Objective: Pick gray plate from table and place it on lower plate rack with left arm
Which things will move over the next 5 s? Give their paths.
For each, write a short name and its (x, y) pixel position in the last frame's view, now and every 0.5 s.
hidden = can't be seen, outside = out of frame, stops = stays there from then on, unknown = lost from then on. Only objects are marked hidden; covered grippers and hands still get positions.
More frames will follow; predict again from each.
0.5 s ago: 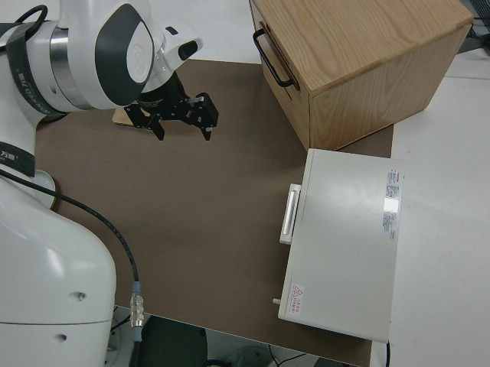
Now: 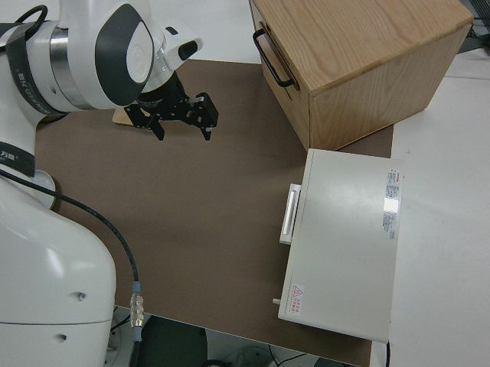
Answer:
gray plate: (31, 194) (31, 194) (31, 194) (31, 194) (31, 194) (31, 194) (31, 194) (31, 192) (28, 182) (24, 172) (22, 165)

